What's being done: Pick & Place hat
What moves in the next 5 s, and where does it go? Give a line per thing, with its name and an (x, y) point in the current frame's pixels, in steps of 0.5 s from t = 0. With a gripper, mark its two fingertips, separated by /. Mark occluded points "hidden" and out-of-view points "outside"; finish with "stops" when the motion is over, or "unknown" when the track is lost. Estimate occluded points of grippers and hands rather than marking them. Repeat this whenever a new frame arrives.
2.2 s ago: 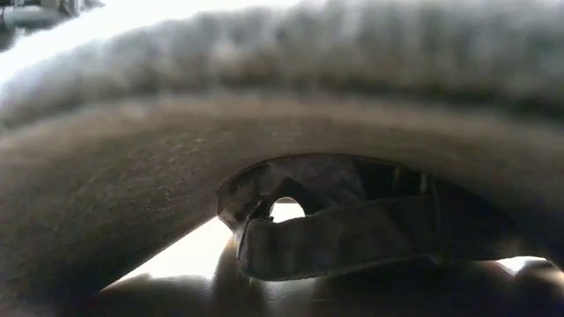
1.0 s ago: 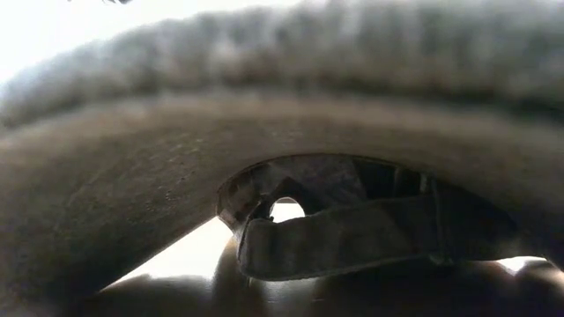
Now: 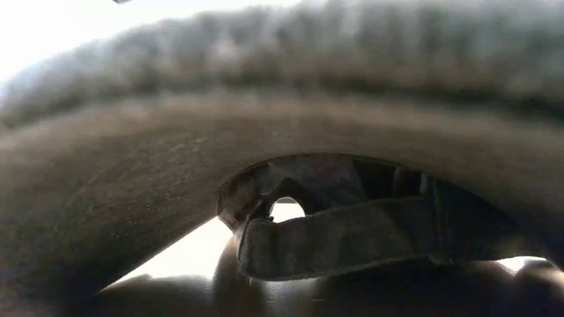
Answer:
grey baseball cap: (286, 150) (364, 188) (387, 72) (380, 85) (378, 133) (377, 164) (378, 172) stops
left gripper: outside (175, 50)/(211, 33) (176, 50)/(211, 33) (178, 50)/(214, 34) (179, 50)/(216, 39) (180, 50)/(216, 40) (180, 51)/(216, 41) (179, 51)/(215, 41) (130, 13)/(136, 12) (22, 90)/(39, 94) (20, 164)/(49, 164)
right gripper: outside (451, 167)/(467, 178) (431, 66)/(442, 72) (418, 73)/(424, 78) (404, 113)/(409, 115) (397, 142)/(403, 144) (390, 144)/(400, 150) (390, 105)/(401, 109) (388, 41)/(394, 42) (385, 76)/(391, 80) (374, 74)/(380, 79)

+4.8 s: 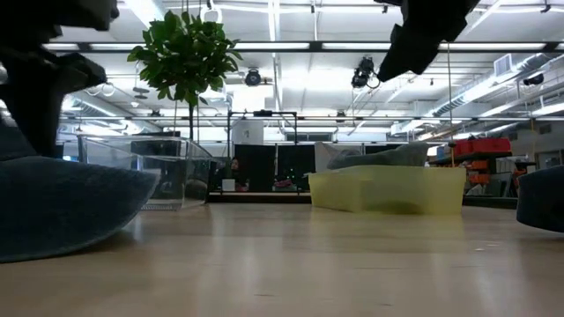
blue denim cap: (60, 199) (70, 202) (137, 55) (135, 78) (134, 101) (144, 115) (161, 124) (177, 132) (183, 135) (186, 137) (189, 139)
clear plastic bin: (144, 172) (144, 172) (144, 172) (144, 172) (144, 172) (150, 172) (159, 172) (167, 173) (171, 172) stops
left gripper: (9, 160)/(49, 160) (37, 169)/(48, 169) (115, 26)/(123, 26) (122, 60)/(130, 60) (129, 94)/(136, 94) (142, 113)/(148, 113) (158, 122)/(164, 122) (174, 130)/(180, 130) (180, 132)/(186, 132) (183, 132)/(190, 132) (187, 131)/(193, 131)
right gripper: (377, 77)/(383, 82) (369, 70)/(375, 74) (368, 70)/(375, 74) (368, 70)/(375, 74) (368, 70)/(375, 74) (359, 68)/(366, 73) (344, 65)/(351, 72) (329, 62)/(336, 72) (295, 83)/(303, 93) (256, 110)/(265, 119) (218, 137)/(228, 146)

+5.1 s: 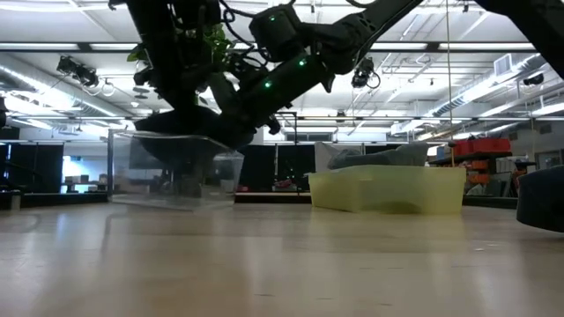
blue denim cap: (189, 139) (195, 145) (207, 149) (206, 156) (189, 163) (178, 171) (174, 173) stops
clear plastic bin: (175, 170) (185, 172) (205, 173) (207, 168) (196, 171) (188, 173) stops
left gripper: (188, 131)/(194, 131) (192, 132)/(199, 132) (200, 134)/(206, 134) (195, 139)/(201, 139) (182, 147)/(189, 147) (169, 150)/(176, 150) (167, 126)/(173, 126) (169, 110)/(175, 110) (170, 94)/(178, 94) (171, 87)/(179, 87) (171, 87)/(179, 87)
right gripper: (210, 143)/(220, 151) (208, 145)/(218, 153) (211, 146)/(221, 154) (241, 124)/(251, 128) (294, 41)/(300, 45) (357, 4)/(362, 7) (375, 10)/(380, 15) (431, 7)/(438, 12) (488, 5)/(496, 9) outside outside

